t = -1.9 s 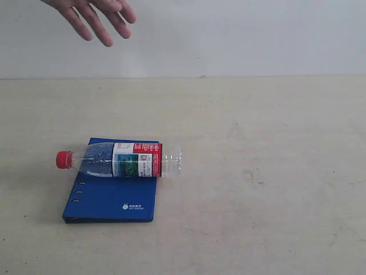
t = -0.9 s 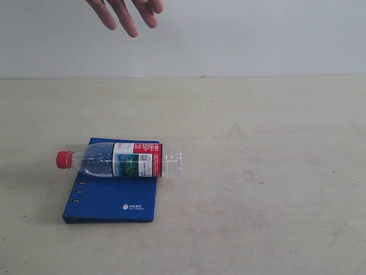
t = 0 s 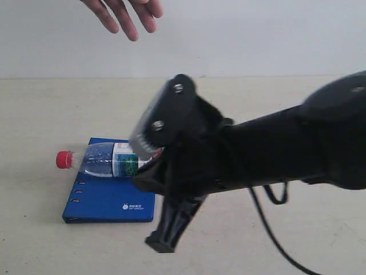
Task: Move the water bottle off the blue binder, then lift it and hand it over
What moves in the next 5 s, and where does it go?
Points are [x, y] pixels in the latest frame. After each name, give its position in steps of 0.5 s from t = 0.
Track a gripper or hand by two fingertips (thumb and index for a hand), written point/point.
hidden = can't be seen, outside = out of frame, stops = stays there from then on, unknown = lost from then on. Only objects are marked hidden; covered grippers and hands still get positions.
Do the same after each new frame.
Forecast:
clear water bottle with red cap: [119, 160] [119, 160] [128, 162] [145, 161] [183, 148] hidden [284, 108] [284, 105] [287, 116] [291, 121] [294, 122]
human hand: [145, 1]/[158, 15] [130, 9]/[143, 23] [124, 7]/[137, 22] [119, 5]/[132, 20] [116, 5]/[129, 20] [109, 11]/[121, 25] [104, 15]/[115, 29] [104, 16]/[116, 31] [105, 13]/[117, 28] [104, 13]/[116, 27] [102, 13]/[114, 27]
robot's right gripper: [140, 184]/[140, 184] [47, 176]/[69, 138] [68, 174]/[82, 141] [86, 155]/[100, 133] [162, 112]/[177, 98] [221, 59]/[240, 49] [264, 80]/[284, 73] [291, 44]/[314, 46] [277, 69]/[298, 67] [276, 63]/[305, 57] outside

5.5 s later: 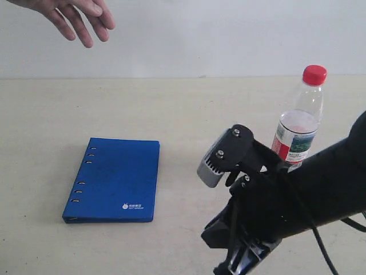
human hand: [100, 13]/[112, 27] [97, 8]/[109, 19] [94, 4]/[107, 11] [91, 0]/[105, 3] [98, 0]/[111, 1] [100, 0]/[114, 0] [91, 0]/[105, 0] [84, 0]/[99, 0] [80, 0]/[94, 0] [77, 0]/[91, 0] outside
robot's left gripper: outside outside outside [19, 166]/[22, 165] [70, 183]/[92, 175] [73, 177]/[96, 169] [80, 172]/[101, 165] [85, 170]/[105, 163] [85, 170]/[105, 163] [91, 163]/[110, 156] [64, 162]/[84, 154]
robot's right gripper: [206, 238]/[206, 238] [168, 241]/[169, 241] [155, 183]/[180, 179] [151, 205]/[167, 199] [120, 186]/[139, 185] [143, 168]/[171, 171] [153, 179]/[169, 184] [129, 166]/[141, 173] [134, 166]/[147, 173] [122, 182]/[136, 186] [127, 174]/[128, 174]

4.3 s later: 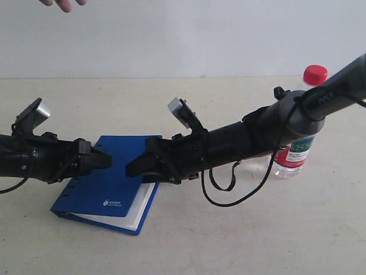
blue ring binder: [112, 183] [113, 182] [113, 181] [115, 181] [118, 182] [121, 182] [118, 175] [107, 155] [83, 136] [47, 137] [18, 138]
human hand: [77, 0]/[91, 0] outside outside outside outside outside outside outside outside outside [136, 25]/[108, 40]
robot's left gripper: [91, 167]/[111, 161] [63, 160]/[83, 151] [91, 164]/[103, 154] [98, 157]/[104, 148] [104, 157]/[108, 152] [123, 169]/[133, 164] [116, 147]/[121, 145] [108, 144]/[111, 144] [72, 94]/[79, 98] [20, 102]/[31, 110] outside
robot's right gripper: [125, 172]/[138, 178] [134, 182]/[135, 182] [124, 174]/[124, 174] [124, 185]/[124, 185] [146, 199]/[147, 199] [151, 199]/[151, 199] [134, 200]/[155, 194] [179, 207]/[200, 192] [186, 172]/[186, 172] [186, 55]/[186, 55] [358, 52]/[358, 52]

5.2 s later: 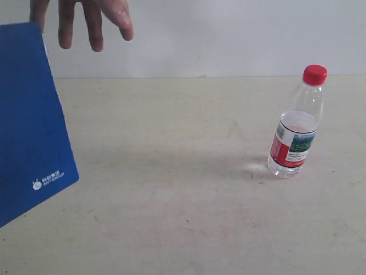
blue ring binder: [6, 131] [33, 106] [80, 80] [108, 75] [119, 70] [134, 54] [132, 51] [127, 50] [122, 50] [120, 54] [122, 75]
human hand: [129, 38]/[98, 49] [102, 47]/[106, 58] [110, 37]/[128, 41] [127, 34]/[143, 16] [131, 34]/[146, 14] [136, 20]/[159, 0] [144, 28]/[169, 0] [146, 36]/[174, 0] [138, 35]/[171, 0] [138, 40]/[176, 0] [143, 58]/[188, 22]
robot's left gripper: outside outside outside/[2, 74] outside outside outside outside outside outside outside outside

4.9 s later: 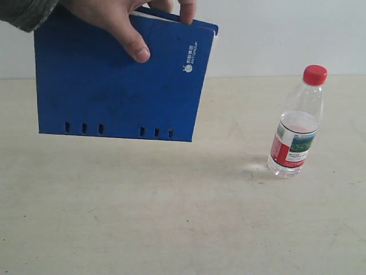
blue ring binder: [122, 76] [120, 71] [116, 68] [117, 67] [123, 72] [121, 71] [116, 66] [116, 59] [111, 50] [110, 39] [108, 27]
human hand: [144, 58]/[187, 22] [139, 57]/[192, 22] [133, 54]/[189, 21] [135, 52]/[181, 17] [140, 56]/[184, 26] [137, 54]/[182, 29] [132, 49]/[178, 23] [133, 37]/[182, 9] [129, 17]/[182, 0] [129, 4]/[178, 0] outside

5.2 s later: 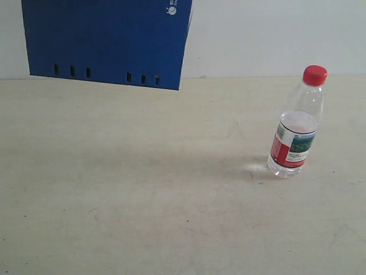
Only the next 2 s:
blue ring binder: [106, 22] [108, 21] [110, 22] [111, 25] [113, 27]

